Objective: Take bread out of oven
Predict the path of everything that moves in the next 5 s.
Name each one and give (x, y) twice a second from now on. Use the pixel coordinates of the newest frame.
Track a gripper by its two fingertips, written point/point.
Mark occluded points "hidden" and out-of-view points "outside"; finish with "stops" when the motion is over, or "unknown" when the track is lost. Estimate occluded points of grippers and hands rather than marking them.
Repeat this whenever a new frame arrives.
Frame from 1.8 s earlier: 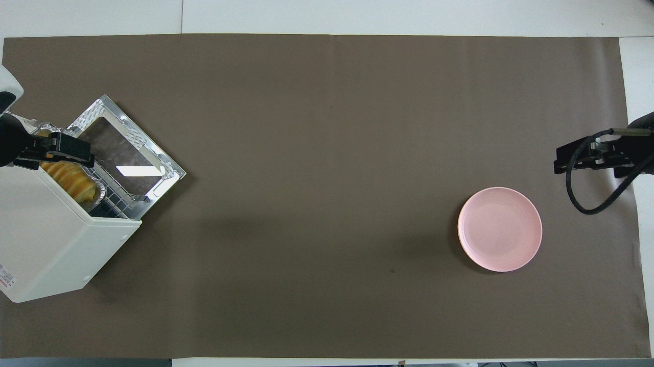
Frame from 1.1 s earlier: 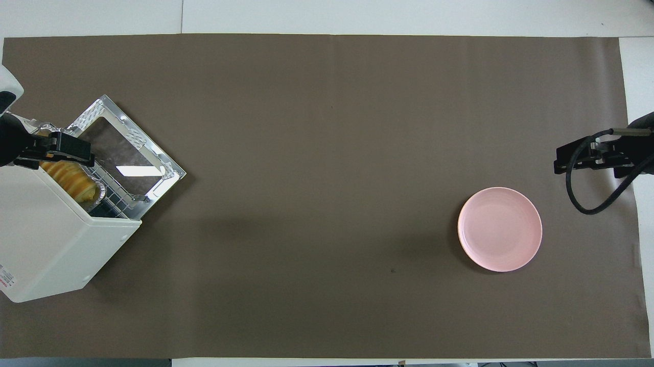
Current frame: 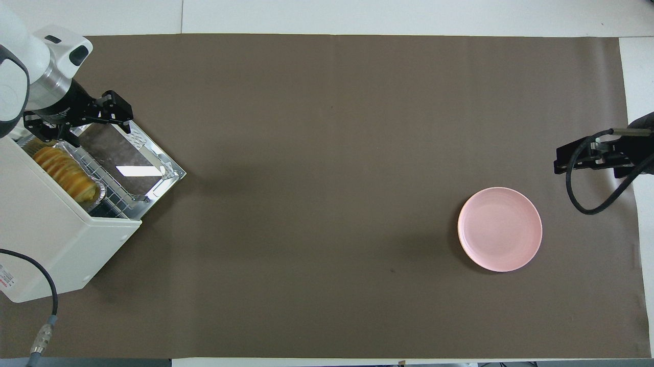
golden ridged bread roll: (65, 174) (65, 174) (65, 174) (65, 174) (65, 174) (65, 174) (65, 174) (65, 174) (71, 174) (82, 168) (122, 144)
aluminium foil tray: (60, 178) (60, 178) (60, 178) (60, 178) (60, 178) (60, 178) (60, 178) (60, 178) (65, 178) (75, 171) (111, 151)
robot's left gripper: (124, 128)/(76, 141) (96, 112)/(51, 131) (122, 125)/(82, 144) (112, 133)/(73, 152) (111, 135)/(71, 154) (108, 141)/(68, 160) (108, 141)/(69, 160) (112, 144)/(74, 163) (106, 150)/(83, 162) (98, 154)/(97, 155) (135, 126)/(134, 126)

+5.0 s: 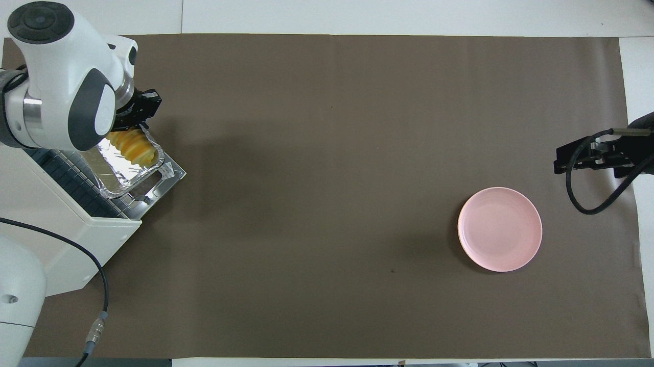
golden ridged bread roll: (126, 142) (226, 142) (290, 160) (313, 177) (322, 198) (326, 210) (321, 211) (314, 211) stops
aluminium foil tray: (114, 149) (216, 149) (282, 165) (306, 180) (313, 200) (319, 214) (315, 217) (308, 216) stops
robot's left gripper: (141, 124)/(141, 125) (247, 129)/(247, 130) (320, 161)/(319, 161) (326, 182)/(325, 182) (342, 206)/(341, 206) (343, 213)/(342, 213) (343, 215)/(342, 215) (349, 195)/(322, 196) (340, 163)/(300, 166) (242, 137)/(193, 138) (122, 129)/(66, 126)
robot's right gripper: (615, 171)/(558, 168) (615, 171)/(558, 168) (615, 171)/(558, 168) (615, 171)/(558, 168) (615, 171)/(558, 168) (615, 171)/(558, 168) (615, 171)/(558, 168) (615, 171)/(558, 168) (614, 165)/(558, 163) (553, 146)/(502, 153) (456, 142)/(414, 155)

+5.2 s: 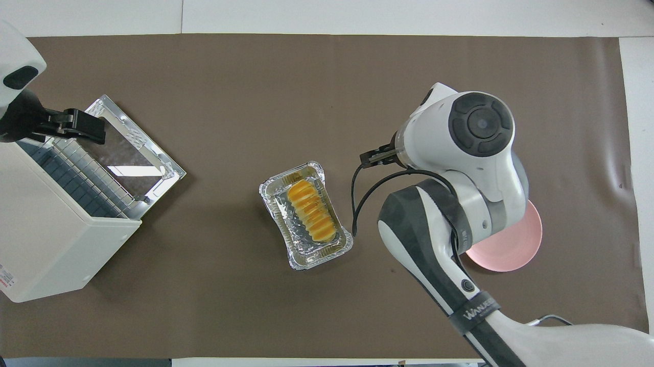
golden ridged bread roll: (312, 211) (312, 211) (312, 211) (312, 211) (309, 210) (329, 184) (443, 144) (512, 125) (500, 115) (488, 126) (483, 131)
aluminium foil tray: (306, 216) (306, 216) (306, 216) (306, 216) (304, 213) (321, 188) (440, 146) (513, 128) (502, 116) (490, 128) (485, 132)
robot's left gripper: (99, 136)/(42, 135) (63, 162)/(6, 165) (72, 181)/(16, 187) (85, 176)/(31, 182) stops
robot's right gripper: (414, 147)/(374, 158) (360, 181)/(323, 191) (353, 188)/(318, 199) (348, 196)/(322, 203) (329, 204)/(327, 204) (349, 182)/(349, 182) (478, 139)/(477, 139) (545, 118)/(544, 118) (525, 111)/(525, 111) (510, 125)/(510, 126) (509, 123)/(489, 126)

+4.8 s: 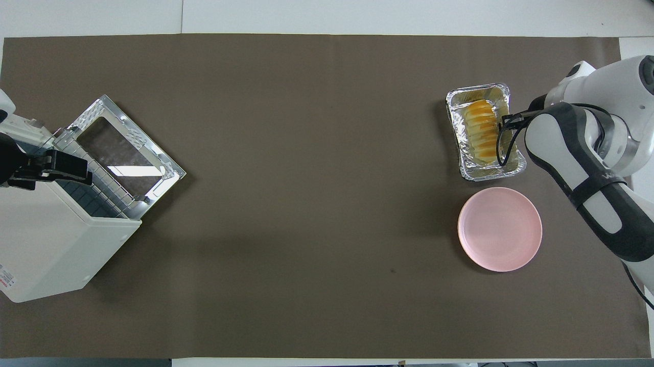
golden ridged bread roll: (482, 131) (483, 131) (480, 131) (475, 131) (481, 138) (508, 158) (507, 202) (506, 234) (506, 233) (501, 233) (499, 233)
robot's right gripper: (508, 126)/(501, 127) (507, 120)/(475, 125) (504, 125)/(471, 130) (486, 131)/(464, 134) (482, 136)/(478, 137) (512, 161)/(509, 161) (508, 226)/(505, 227) (511, 234)/(508, 235) (512, 232)/(502, 233) (542, 214)/(504, 221) (598, 183)/(551, 192)

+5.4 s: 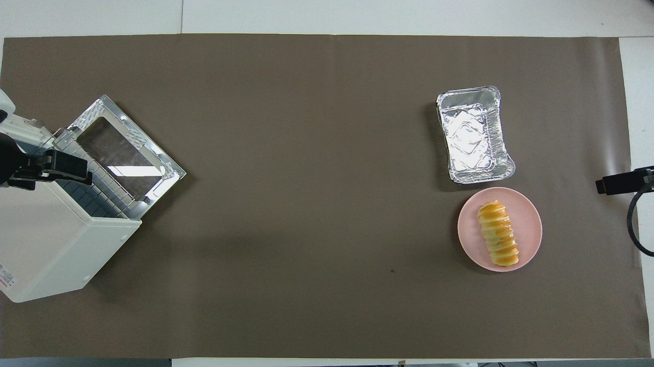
robot's right gripper: outside/(604, 187) outside/(633, 177) outside/(624, 158) outside/(607, 161) outside/(616, 164) outside/(633, 153) outside/(635, 153) outside/(609, 158) (635, 165)/(578, 163) (635, 166)/(578, 164) (636, 158)/(579, 156)

